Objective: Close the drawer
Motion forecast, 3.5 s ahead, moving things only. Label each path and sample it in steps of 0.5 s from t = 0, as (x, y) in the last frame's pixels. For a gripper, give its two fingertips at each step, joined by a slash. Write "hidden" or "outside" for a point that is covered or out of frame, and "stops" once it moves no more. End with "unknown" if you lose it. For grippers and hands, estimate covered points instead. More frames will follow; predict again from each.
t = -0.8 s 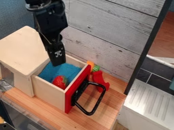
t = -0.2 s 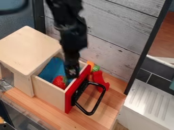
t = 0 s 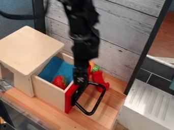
wooden drawer with red front and black handle: (64, 81) (64, 81) (64, 81) (64, 81) (59, 78) (54, 75) (45, 71) (35, 66)
black robot gripper: (80, 85)/(81, 82) (98, 103)/(99, 100) (107, 116)/(108, 113) (104, 122)/(105, 119) (97, 120)/(98, 117) (89, 117)/(91, 114) (80, 113)/(82, 110) (72, 106)/(73, 103)

